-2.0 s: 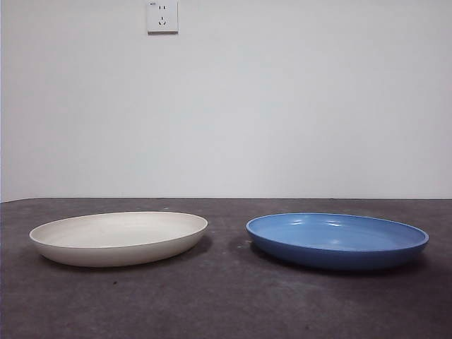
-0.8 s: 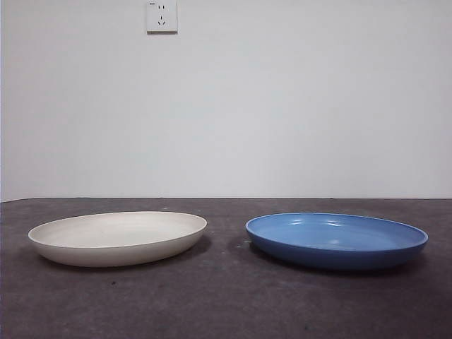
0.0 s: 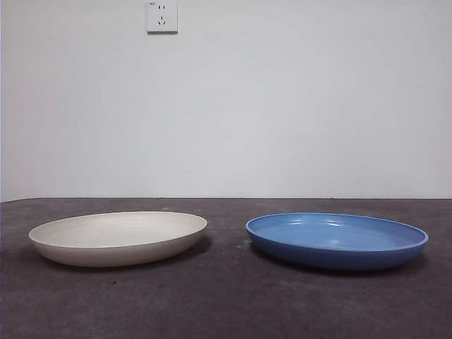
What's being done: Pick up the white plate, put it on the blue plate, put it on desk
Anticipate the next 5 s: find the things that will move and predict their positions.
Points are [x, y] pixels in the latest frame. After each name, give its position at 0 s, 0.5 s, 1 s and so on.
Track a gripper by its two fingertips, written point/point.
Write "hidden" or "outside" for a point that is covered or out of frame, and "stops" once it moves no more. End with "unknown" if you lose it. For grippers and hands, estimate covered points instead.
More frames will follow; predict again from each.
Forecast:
white plate: [118, 239] [118, 239] [118, 239] [118, 239] [118, 239] [118, 239] [118, 239] [118, 239] [117, 239] [119, 233] [140, 193]
left gripper: outside outside outside outside [4, 88]/[59, 63] [33, 142]/[86, 127] [29, 195]/[83, 188] [25, 227]/[77, 222] [30, 241]/[70, 238] [50, 227]/[61, 228] [70, 180]/[80, 181]

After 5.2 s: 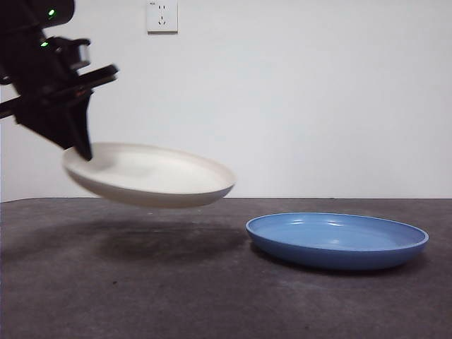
white plate: [149, 175] [233, 128] [296, 152] [324, 203] [331, 222] [333, 227] stops
left gripper: [78, 158]/[89, 160] [159, 118]/[168, 120] [218, 142]/[226, 143] [242, 188]/[249, 190] [246, 203]/[257, 205] [246, 205]/[271, 202] [237, 179]/[266, 171] [191, 106]/[219, 93] [135, 24]/[163, 8] [125, 0]/[153, 0] [125, 0]/[152, 0]

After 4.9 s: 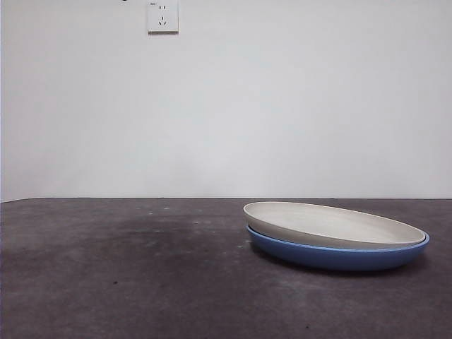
white plate: [334, 229] [334, 229] [334, 229] [334, 229] [334, 229] [331, 227] [322, 189] [287, 174] [240, 196] [218, 212] [220, 225]
blue plate: [337, 242] [337, 242] [337, 242] [337, 242] [337, 242] [335, 239] [326, 200] [290, 185] [243, 208] [221, 224] [223, 237]
right gripper: outside [412, 167]/[451, 174] [405, 191]/[444, 198] [395, 229]/[430, 235] [401, 239]/[411, 241] [398, 231]/[408, 233] [387, 180]/[396, 181] [355, 169]/[364, 171] [310, 193]/[319, 196] [289, 212]/[298, 215] [286, 218]/[303, 224]

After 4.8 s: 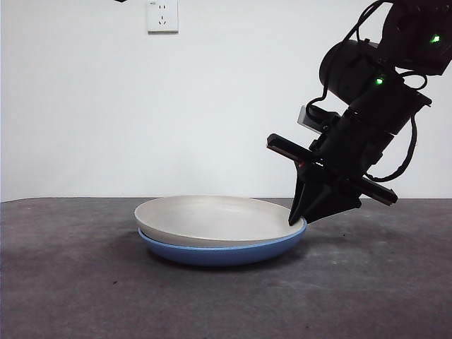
right gripper: [291, 225]/[300, 227] [281, 210]/[307, 221] [288, 156]/[321, 172] [325, 88]/[358, 112] [381, 34]/[414, 68] [394, 15]/[425, 52] [412, 25]/[421, 35] [410, 25]/[417, 31] stops

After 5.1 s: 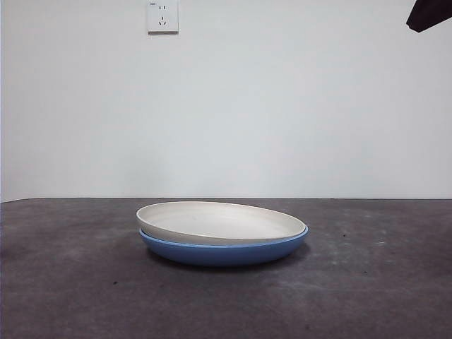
right gripper: [409, 25]/[416, 31] [409, 25]/[416, 31] [409, 25]/[416, 31] [409, 25]/[416, 31] [409, 25]/[416, 31] [409, 25]/[416, 31] [412, 22]/[419, 27] [434, 0]/[441, 1] outside outside outside

